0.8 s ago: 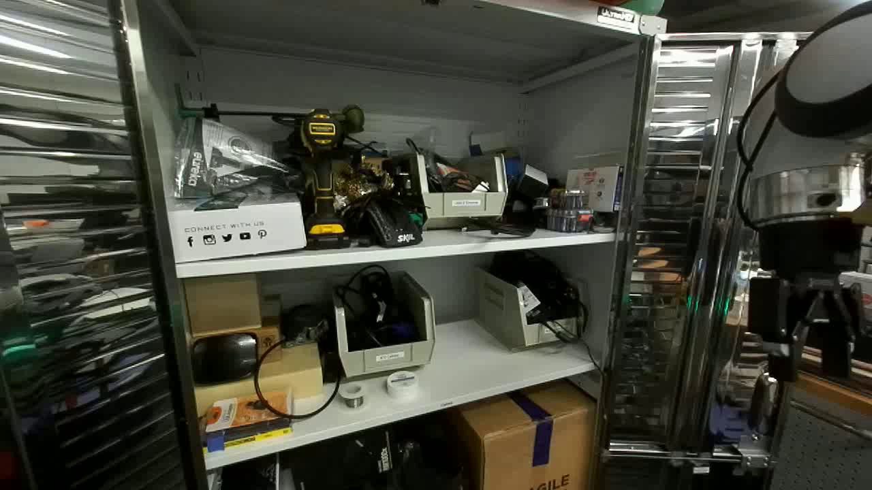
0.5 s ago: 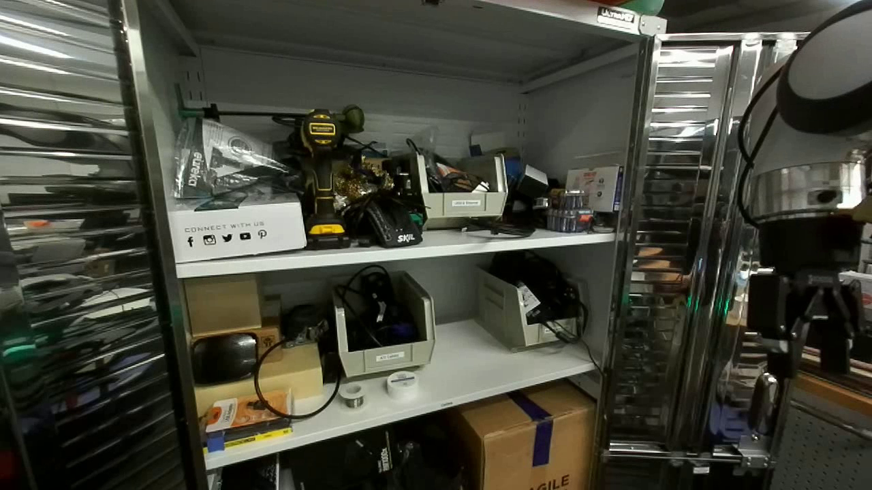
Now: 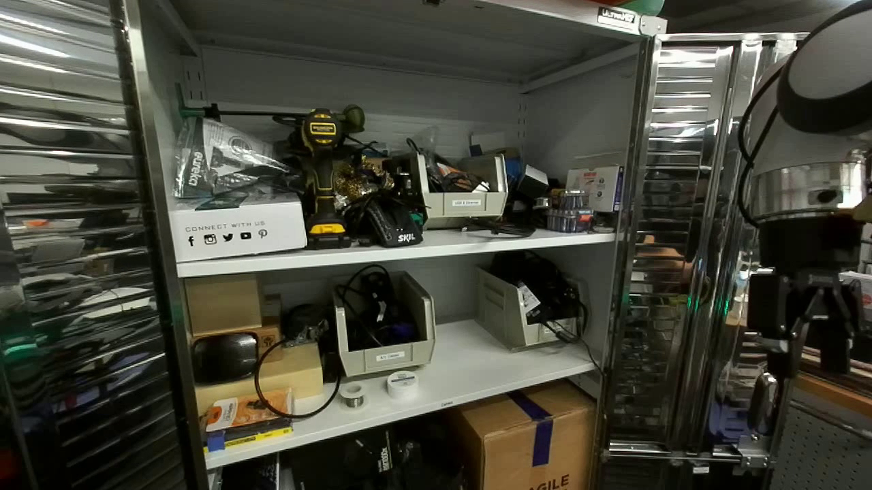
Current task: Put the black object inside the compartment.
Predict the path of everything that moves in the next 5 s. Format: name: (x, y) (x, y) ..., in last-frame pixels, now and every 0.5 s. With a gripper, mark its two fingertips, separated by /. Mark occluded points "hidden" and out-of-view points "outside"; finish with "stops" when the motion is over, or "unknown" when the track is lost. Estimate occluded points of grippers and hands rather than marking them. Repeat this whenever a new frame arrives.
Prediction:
gripper: (835, 373)/(784, 376) (788, 369)/(732, 369) (680, 319)/(622, 317) (622, 264)/(567, 255) (575, 236)/(531, 219) (546, 230)/(510, 211) (548, 234)/(512, 218) (547, 237)/(511, 222) (534, 241)/(507, 231) (529, 241)/(522, 239) (532, 242)/(526, 240)

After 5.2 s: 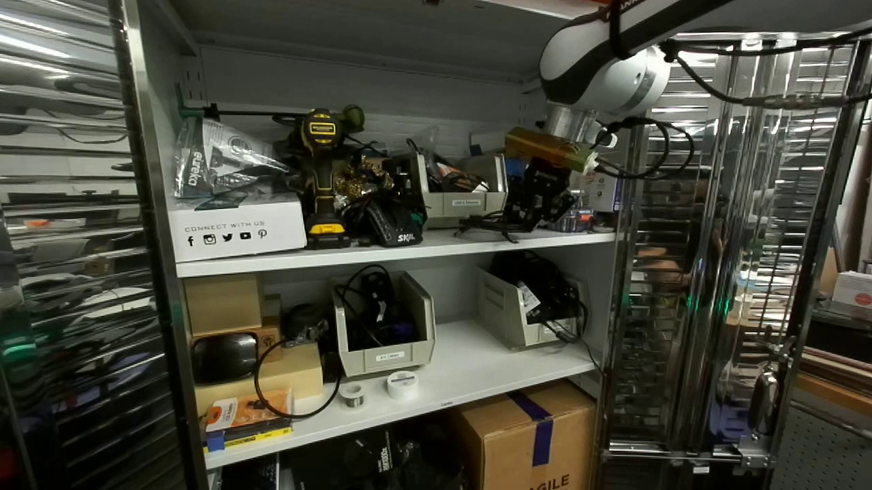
coiled black cable: (495, 223) (496, 196) (508, 163) (492, 143) (471, 147) (464, 143) (461, 152) (458, 167) stops
gripper: (531, 234)/(525, 231) (531, 205)/(525, 202) (536, 180)/(531, 176) (517, 160)/(513, 156) (494, 164)/(491, 159) (481, 155)/(479, 150) (482, 167)/(472, 152) (474, 169)/(454, 140) (499, 181)/(471, 155) (569, 201)/(524, 180) (744, 213)/(673, 200)

